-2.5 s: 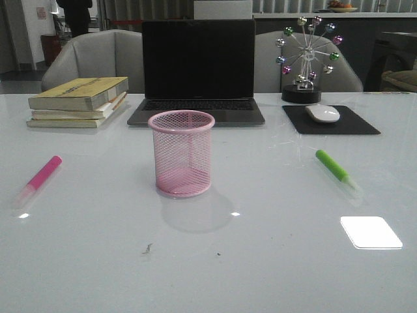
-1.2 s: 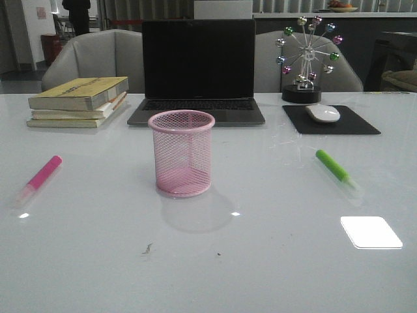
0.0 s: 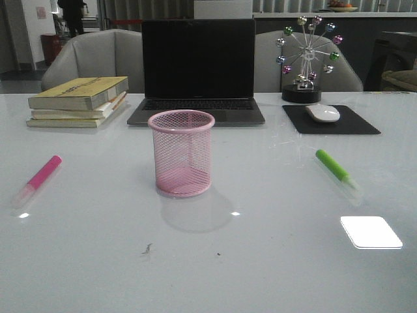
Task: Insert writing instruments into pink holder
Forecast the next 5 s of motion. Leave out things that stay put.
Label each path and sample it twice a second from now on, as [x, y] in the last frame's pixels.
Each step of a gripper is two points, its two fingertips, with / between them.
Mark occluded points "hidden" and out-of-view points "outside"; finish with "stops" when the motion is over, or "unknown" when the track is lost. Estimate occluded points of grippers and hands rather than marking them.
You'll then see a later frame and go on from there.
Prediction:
green highlighter pen: [339, 172] [339, 172] [339, 172] [339, 172] [339, 172] [339, 172] [339, 171] [296, 110] [229, 42] [190, 91] [189, 114]
robot's right gripper: outside outside outside [339, 81]/[381, 79] [314, 139]/[351, 139] [319, 170]/[348, 170] [326, 174]/[343, 174] [301, 102]/[317, 102] [200, 22]/[217, 24] [175, 78]/[191, 78] [176, 98]/[197, 97]

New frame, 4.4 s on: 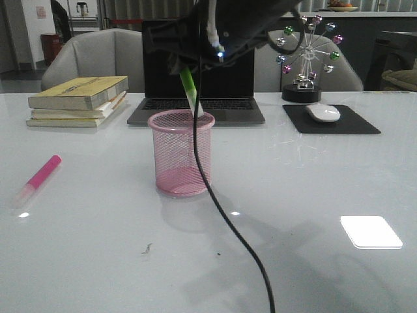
green highlighter pen: [190, 88] [191, 107] [178, 143] [182, 142] stops
pink highlighter pen: [37, 181] [37, 181] [37, 181] [37, 181] [37, 181] [37, 181] [37, 181] [37, 181] [37, 181] [33, 180] [26, 179]
robot's left gripper: outside outside outside outside outside outside outside outside/[25, 75] [11, 135]/[42, 134] [17, 174]/[47, 172] [32, 176]/[46, 175]
robot's right gripper: [174, 66]/[191, 67] [178, 96]/[195, 96] [193, 103]/[222, 99] [351, 17]/[387, 15] outside outside stops

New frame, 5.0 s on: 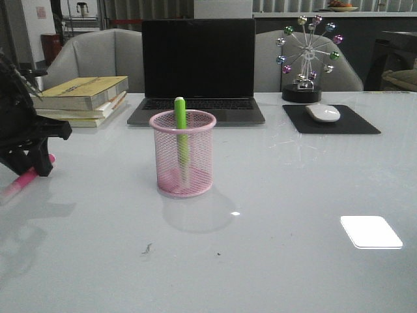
pink highlighter pen: [25, 179] [47, 164] [99, 94] [144, 29] [188, 36] [189, 67] [187, 109] [186, 142] stops
robot's left gripper: [30, 175]/[47, 175] [54, 170]/[66, 171] [104, 82]/[115, 83] [158, 7]/[170, 5] [182, 7]/[195, 3] [188, 63]/[200, 59] [187, 85]/[206, 80] [159, 14]/[187, 9] outside outside outside

